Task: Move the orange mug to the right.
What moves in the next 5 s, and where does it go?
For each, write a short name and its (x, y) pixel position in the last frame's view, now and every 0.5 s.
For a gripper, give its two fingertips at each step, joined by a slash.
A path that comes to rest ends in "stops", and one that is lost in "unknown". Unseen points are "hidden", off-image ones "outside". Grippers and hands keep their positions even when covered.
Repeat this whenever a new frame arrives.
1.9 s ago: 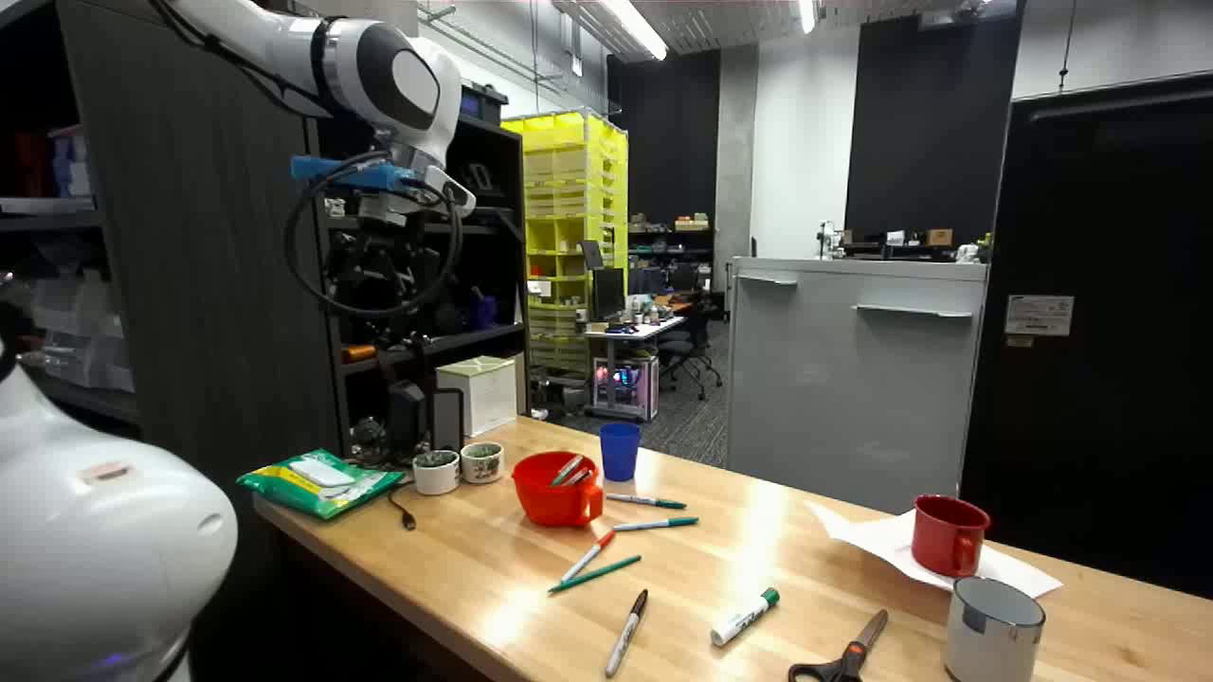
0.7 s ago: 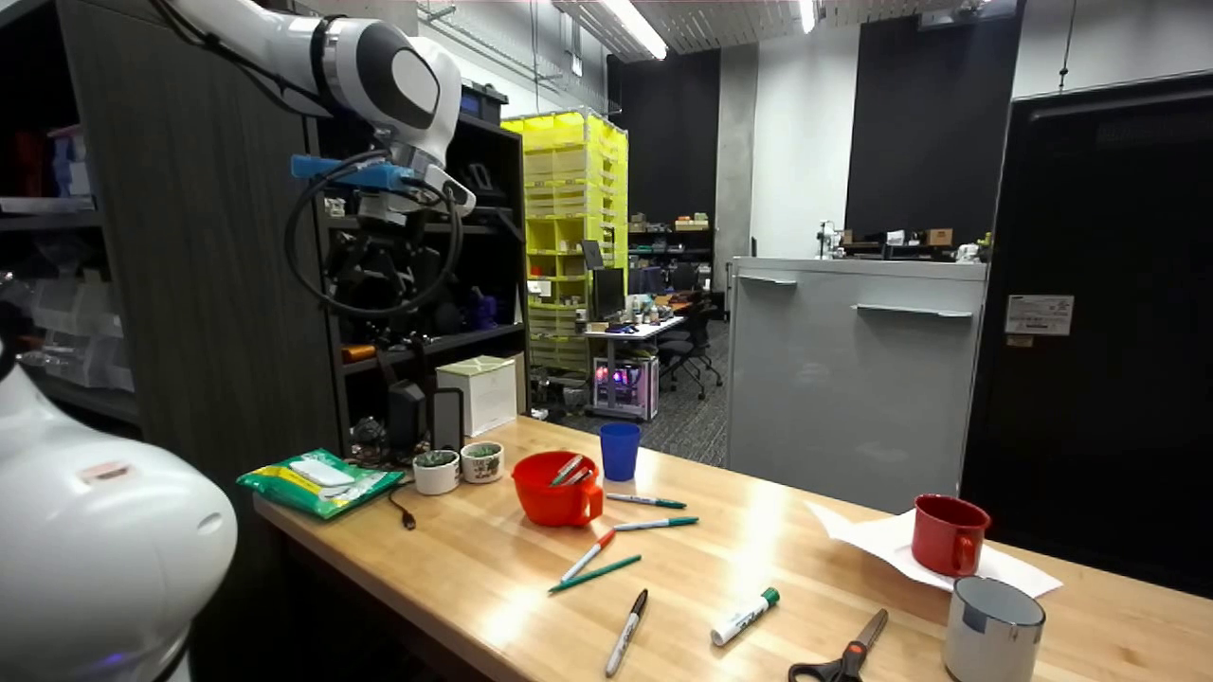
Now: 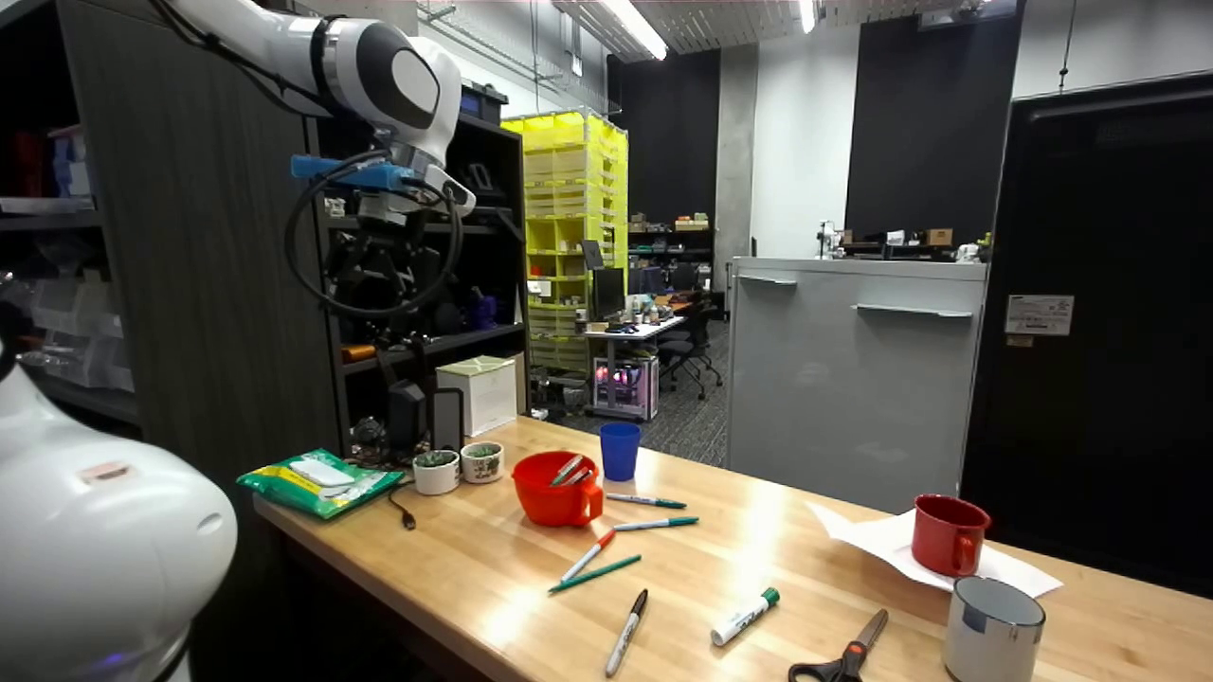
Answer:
gripper: (397, 332)/(342, 318) (422, 349)/(379, 333) (471, 385)/(448, 363) (517, 423)/(507, 397) (557, 462)/(560, 433) (526, 486)/(547, 461) (513, 480)/(537, 458) (519, 478)/(544, 456) (539, 441)/(560, 418) (547, 431)/(567, 408) (548, 431)/(567, 408)

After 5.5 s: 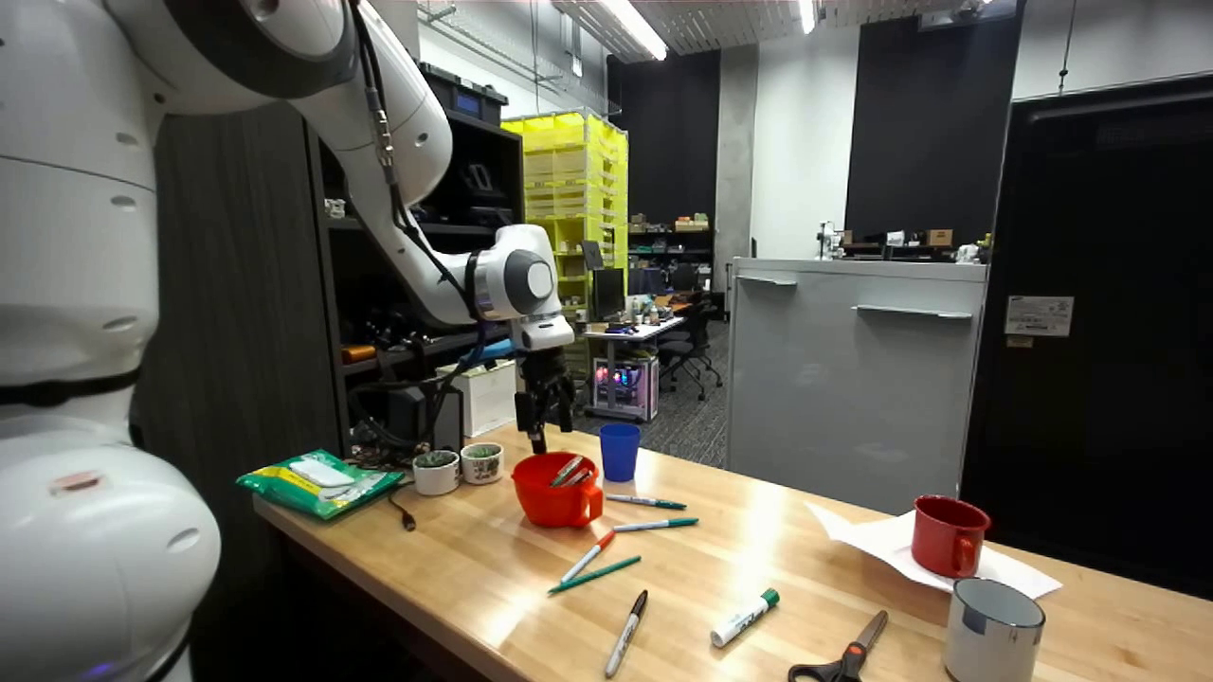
orange mug with pens: (557, 489) (557, 489) (557, 489) (558, 490) (561, 489) (570, 481) (588, 462) (606, 442) (635, 438) (657, 451) (677, 471)
gripper: (542, 451)/(566, 430) (528, 467)/(558, 450) (518, 482)/(552, 467) (512, 495)/(548, 481) (527, 499)/(544, 490) (539, 487)/(541, 486) (543, 469)/(545, 468) (567, 447)/(569, 446) (604, 450)/(606, 449) (621, 462)/(623, 460) (640, 482)/(642, 480)

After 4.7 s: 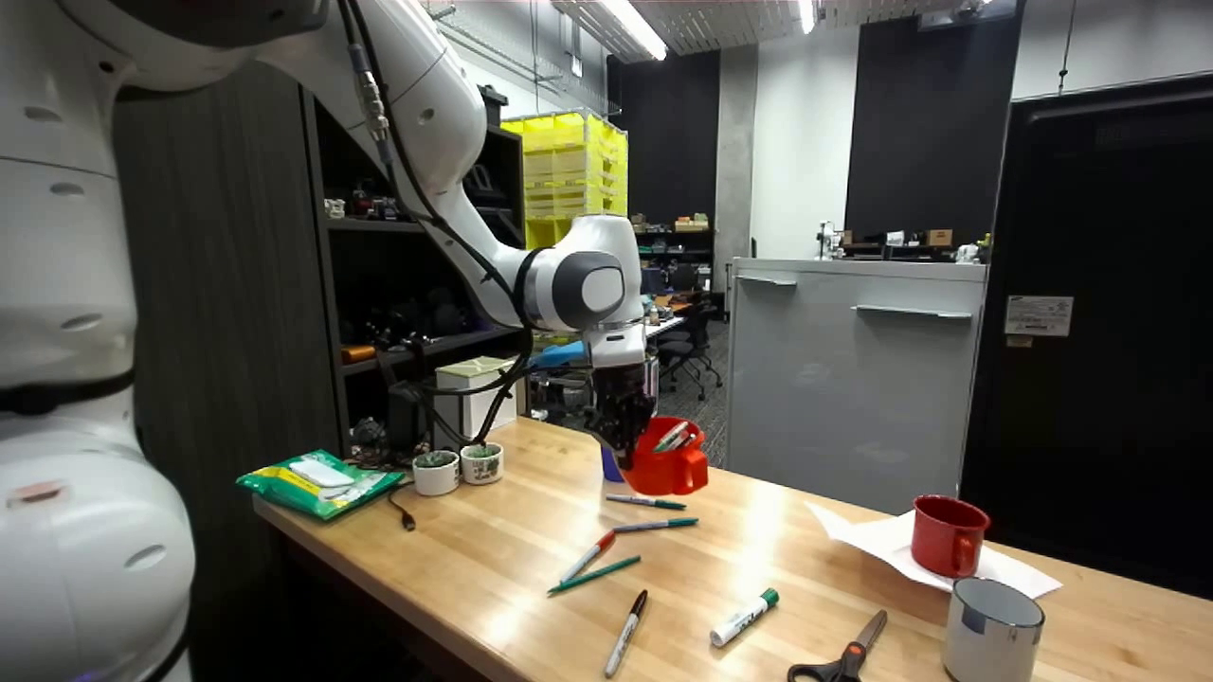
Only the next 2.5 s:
orange mug with pens: (663, 457) (683, 478) (692, 498) (694, 518) (694, 532) (693, 535)
gripper: (626, 468)/(628, 466) (647, 489)/(649, 487) (651, 513)/(653, 511) (653, 528)/(655, 527) (649, 539)/(660, 533) (644, 528)/(677, 508)

